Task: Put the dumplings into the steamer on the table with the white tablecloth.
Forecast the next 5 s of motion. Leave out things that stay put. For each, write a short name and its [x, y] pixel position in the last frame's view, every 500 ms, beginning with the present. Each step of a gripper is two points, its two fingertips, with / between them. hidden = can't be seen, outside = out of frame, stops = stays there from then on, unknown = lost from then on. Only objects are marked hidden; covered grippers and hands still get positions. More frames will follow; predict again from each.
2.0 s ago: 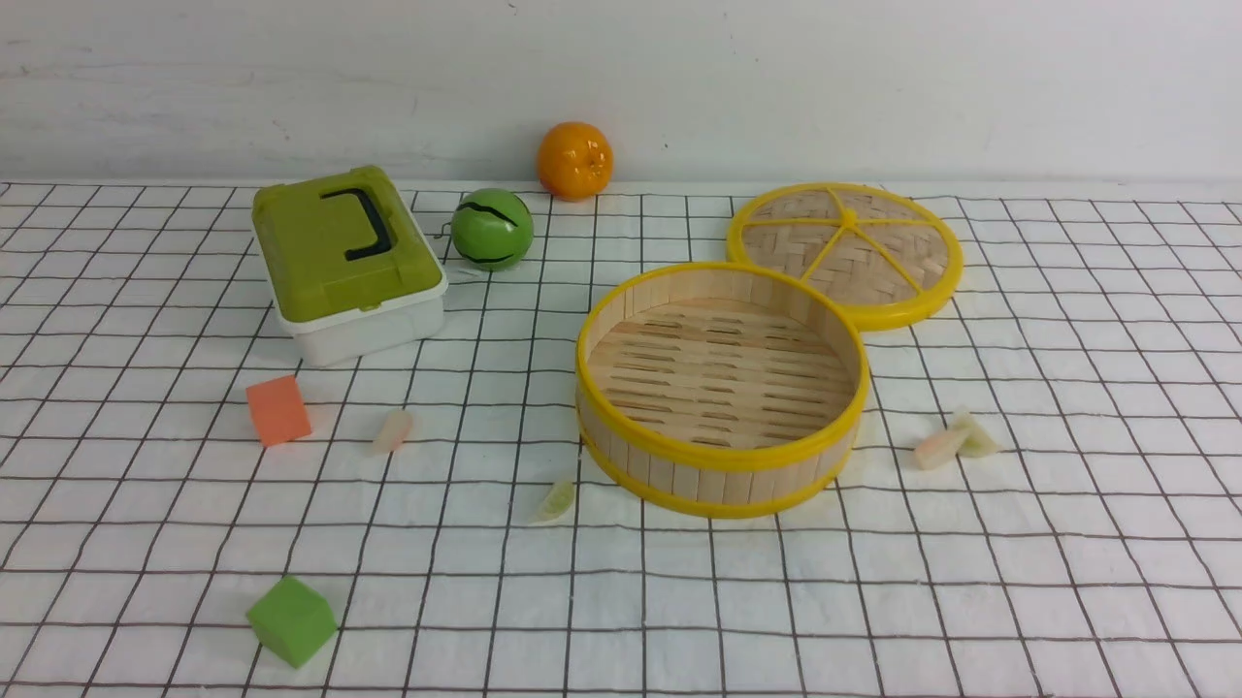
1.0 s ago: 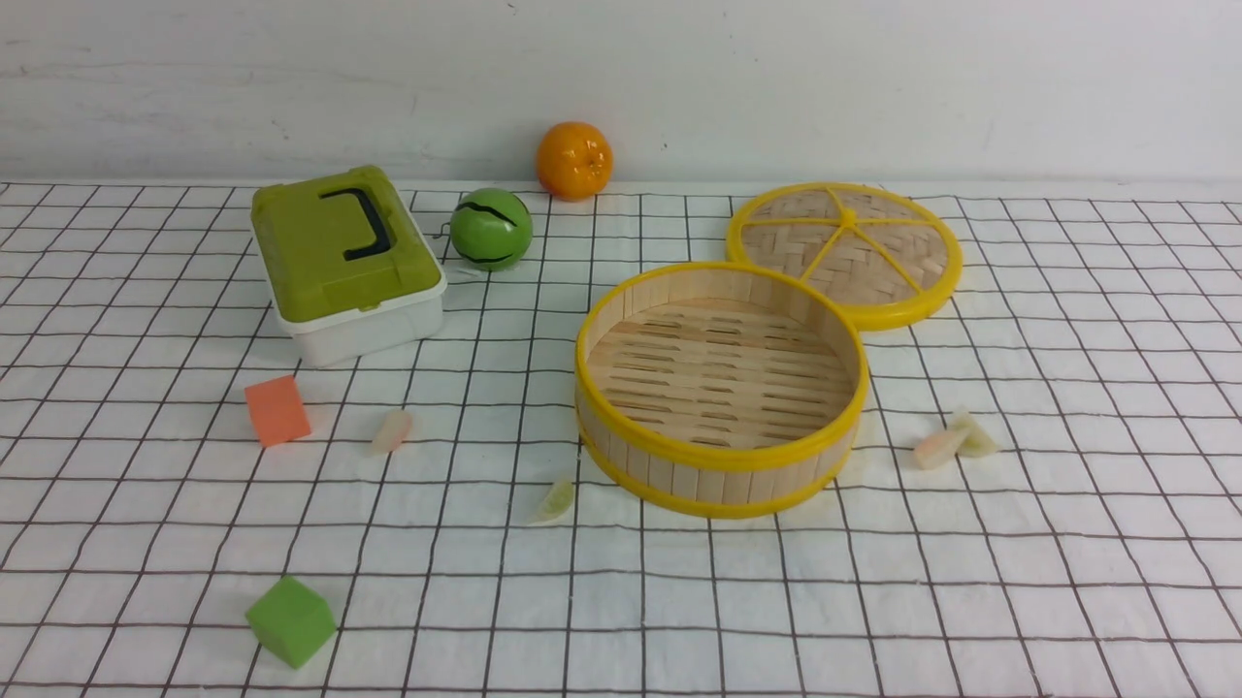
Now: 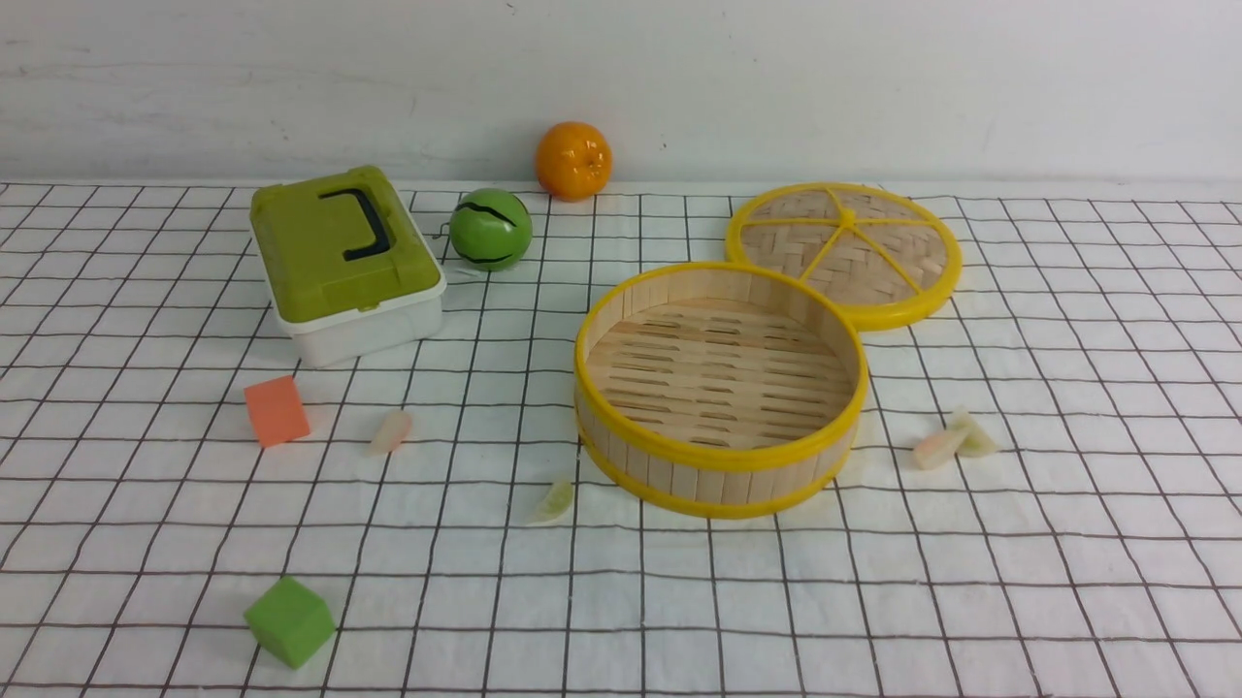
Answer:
pale green dumpling: [555, 504] [555, 504] [555, 504] [555, 504] [555, 504] [555, 505] [568, 477] [629, 355] [670, 387] stops
robot's left gripper: outside outside [120, 290]/[161, 268] [415, 413]/[415, 413] [549, 444]/[576, 451] [541, 484]/[579, 496] [542, 515]/[561, 521] [648, 321]/[669, 325] [653, 372]/[703, 380] [385, 305]/[455, 309] [381, 427]/[436, 430]
robot's right gripper: outside outside outside [1168, 646]/[1168, 645] [1152, 641]/[1154, 640] [1153, 623]/[1156, 622] [1152, 622]/[1157, 620] [1150, 616]/[1156, 613] [1140, 627]/[1147, 625] [1131, 622]/[1140, 619] [1128, 621]/[1139, 618]

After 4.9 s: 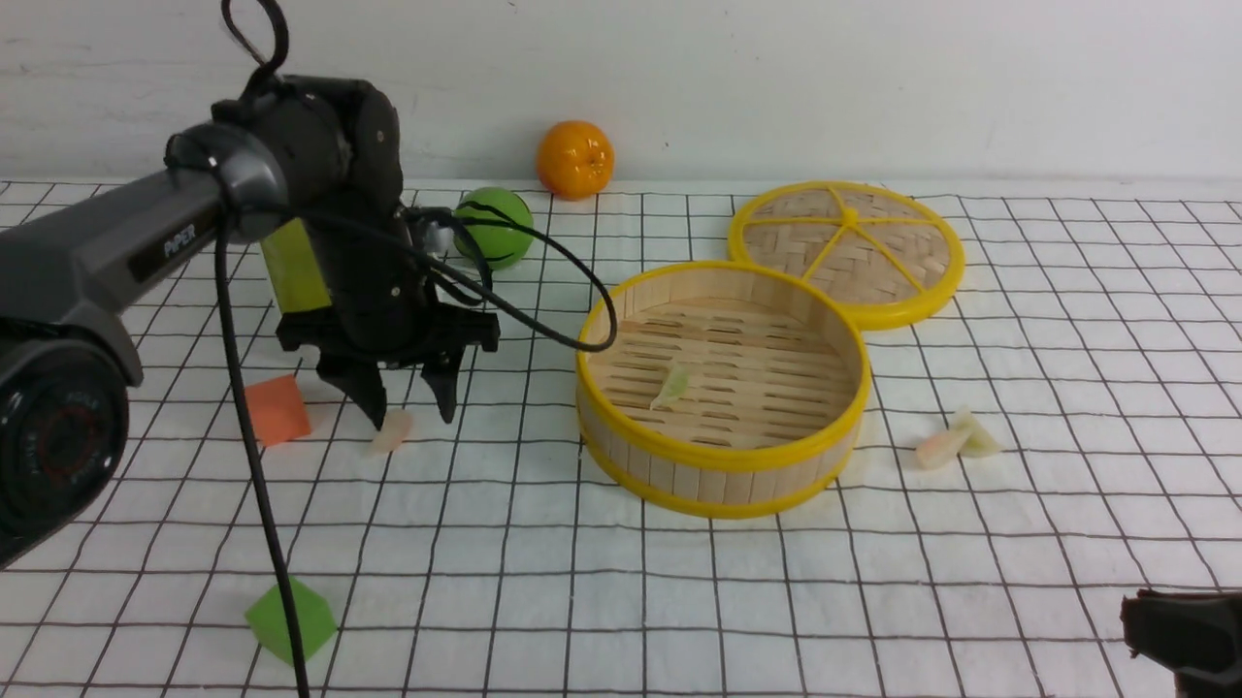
pale pink dumpling: [394, 430] [400, 430] [637, 342] [639, 366] stops
pale pink dumpling: [939, 448] [939, 448] [939, 448] [939, 448] [939, 448] [939, 448] [944, 433] [952, 408] hidden hidden [738, 389]
robot's left gripper: [384, 411]/[445, 413] [396, 438]/[423, 439] [664, 352]/[690, 357] [638, 361]/[662, 367] [618, 315]/[681, 331] outside [11, 356]/[28, 358] outside [20, 659]/[37, 661] [32, 661]/[50, 663] [31, 660]/[52, 663]
robot's right gripper: [1128, 621]/[1139, 618] [1127, 621]/[1140, 618] [1127, 617]/[1142, 613] [1126, 615]/[1142, 611] [1129, 631]/[1147, 626] [1073, 490]/[1130, 480] [933, 439]/[985, 439] [925, 452]/[948, 456] [803, 324]/[825, 326] [717, 385]/[743, 389] [812, 255]/[864, 250]

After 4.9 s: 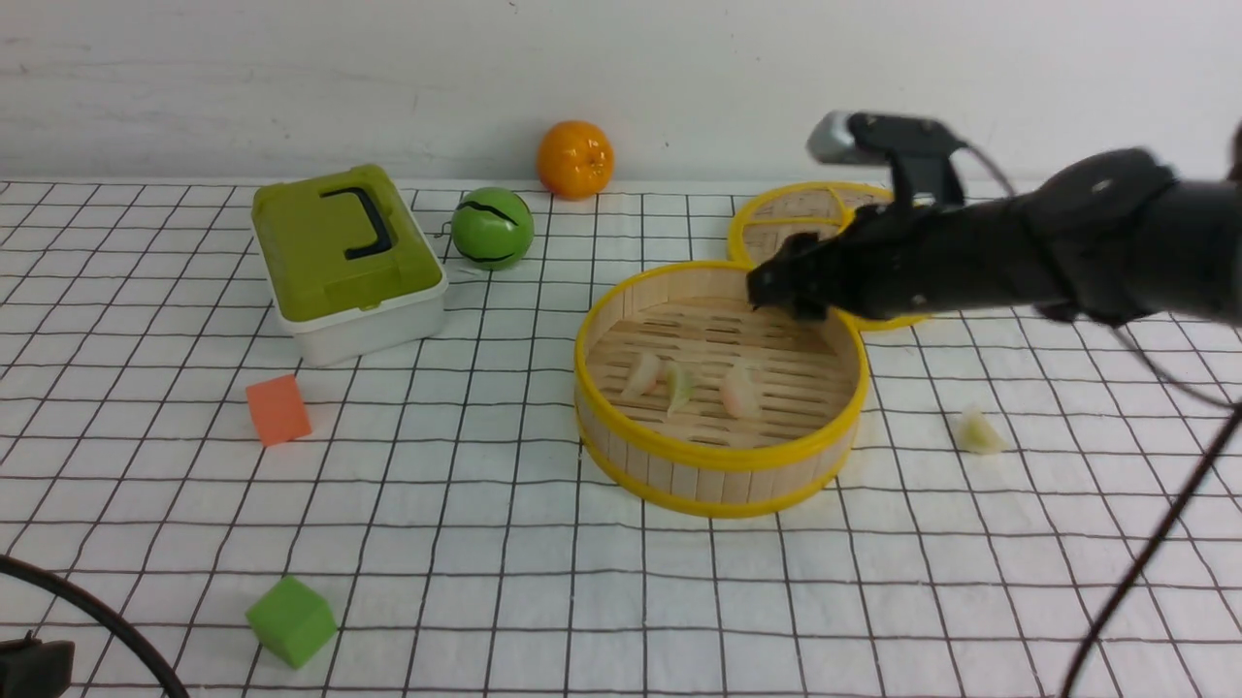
pale green dumpling: [976, 434] [976, 434] [990, 442] [976, 406] [963, 370] hidden [769, 380] stops
robot's left gripper: [31, 660]/[52, 663] [41, 651]/[62, 654] [43, 647]/[67, 650] [91, 686]/[114, 689] [108, 670]/[130, 673] [108, 659]/[131, 662] stops
robot's right gripper: [753, 291]/[803, 290] [929, 384]/[976, 372] [968, 427]/[972, 426] [981, 458]/[1027, 435] [975, 435]/[999, 427] [772, 338]/[793, 338] [744, 366]/[783, 367] [894, 105]/[921, 95] outside outside outside

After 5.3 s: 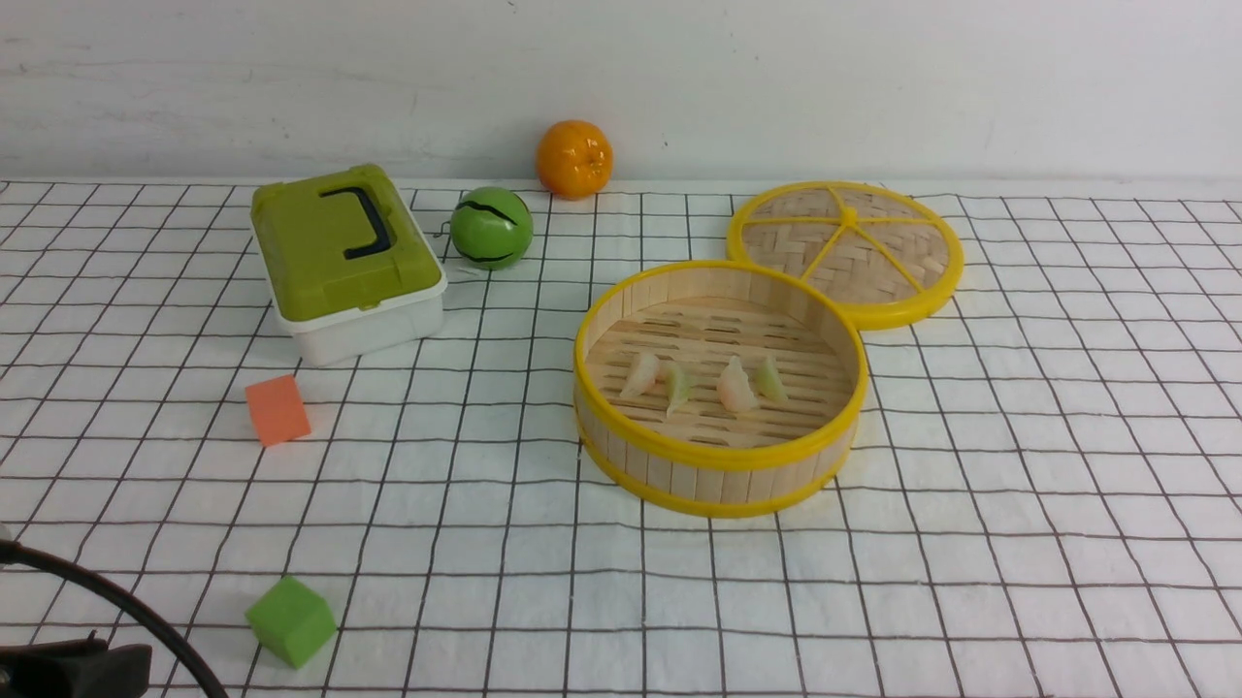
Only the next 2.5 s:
robot's left gripper: [97, 661]/[135, 667] [96, 662]/[136, 668] outside outside stops

